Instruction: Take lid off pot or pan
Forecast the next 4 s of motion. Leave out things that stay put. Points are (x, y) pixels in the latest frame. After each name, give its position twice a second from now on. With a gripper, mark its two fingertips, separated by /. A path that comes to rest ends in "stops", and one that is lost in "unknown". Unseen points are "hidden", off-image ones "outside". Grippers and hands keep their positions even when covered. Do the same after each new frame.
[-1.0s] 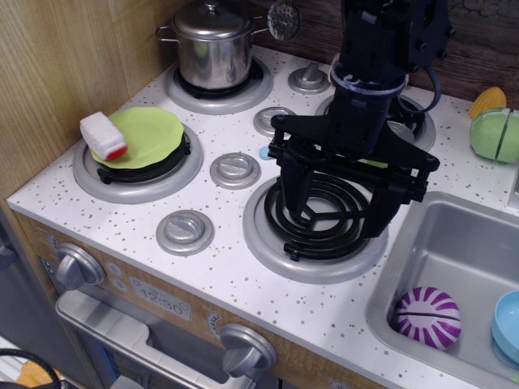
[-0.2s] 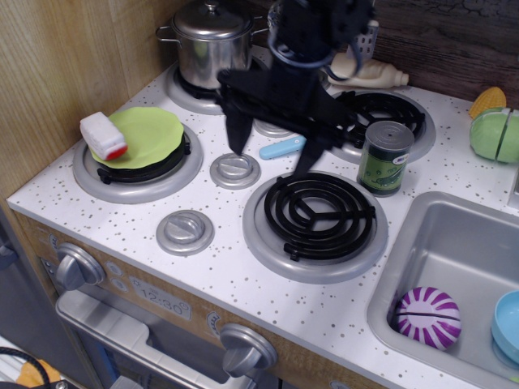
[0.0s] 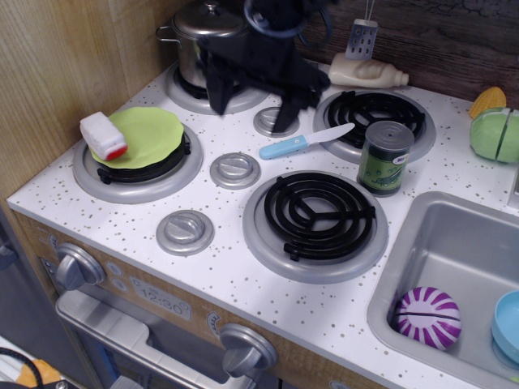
steel pot lid: (212, 19) (212, 19) (212, 19) (212, 19) (212, 19) (212, 19) (212, 19) (214, 7) (233, 30)
steel pot: (213, 48) (213, 48) (213, 48) (213, 48) (213, 48) (213, 48) (213, 48) (204, 54) (203, 55)
black robot gripper: (219, 113)/(277, 133) (195, 51)/(248, 67) (182, 11)/(230, 28) outside outside (201, 3)/(229, 12) (206, 6)/(220, 10) outside (228, 14)/(242, 18)

